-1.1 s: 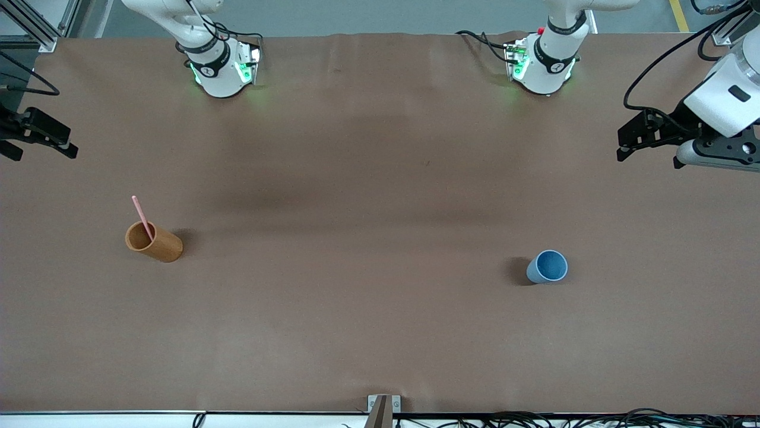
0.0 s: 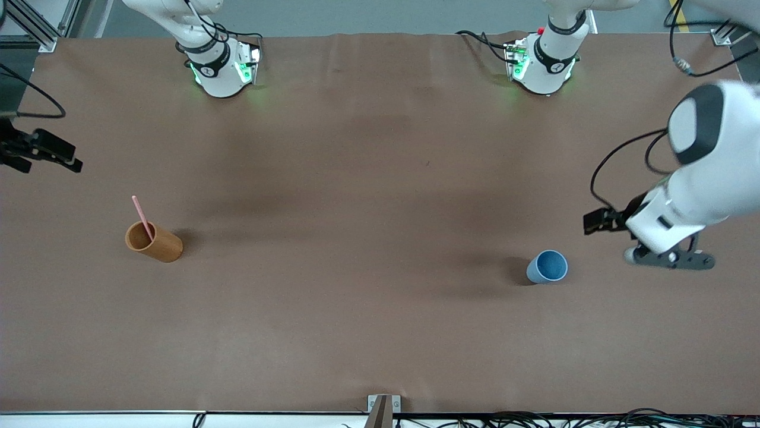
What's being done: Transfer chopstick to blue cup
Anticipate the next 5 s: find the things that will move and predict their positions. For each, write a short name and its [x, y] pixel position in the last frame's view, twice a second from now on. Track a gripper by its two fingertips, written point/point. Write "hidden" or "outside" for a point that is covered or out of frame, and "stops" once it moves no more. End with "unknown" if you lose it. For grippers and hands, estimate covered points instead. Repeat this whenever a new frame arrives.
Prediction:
pink chopstick: [146, 225] [146, 225] [146, 225] [146, 225] [146, 225] [146, 225] [140, 224] [129, 224] [117, 206] [197, 194] [309, 185]
blue cup: [547, 267] [547, 267] [546, 267] [544, 266] [502, 255] [418, 226] [399, 225] [394, 230] stops
robot's left gripper: [586, 233]/[628, 236] [555, 259]/[589, 262] [550, 263]/[576, 265] [558, 266]/[560, 266] [515, 256]/[517, 255] [432, 223]/[434, 222] [403, 222]/[405, 221] [403, 228]/[410, 226] [417, 246]/[449, 237] [514, 227]/[557, 227] [598, 175]/[649, 181]
robot's right gripper: [33, 170]/[80, 169] [83, 202]/[118, 203] [108, 200]/[132, 201] [121, 196]/[137, 197] [125, 197]/[136, 198] [128, 200]/[138, 200] [131, 200]/[136, 200] [115, 199]/[118, 199] [66, 166]/[70, 166] [176, 157]/[181, 158] [311, 141]/[314, 142]

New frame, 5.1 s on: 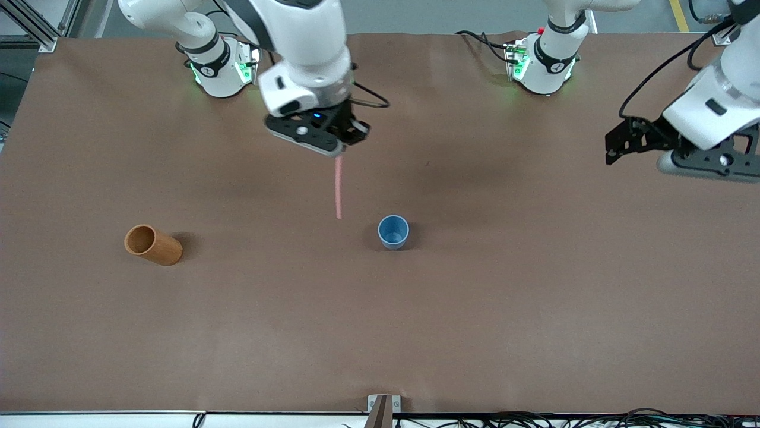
pink chopstick: [338, 183] [388, 196] [394, 200] [395, 205] [396, 211] stops
robot's right gripper: [340, 145]/[344, 147] [388, 162]/[392, 163] [395, 165]/[398, 166] [400, 182]/[404, 183] [384, 185]/[409, 192] [274, 178]/[318, 188] [108, 165]/[157, 173] [53, 142]/[102, 144] [6, 140]/[60, 141] [4, 145]/[60, 144] [23, 152]/[77, 148]

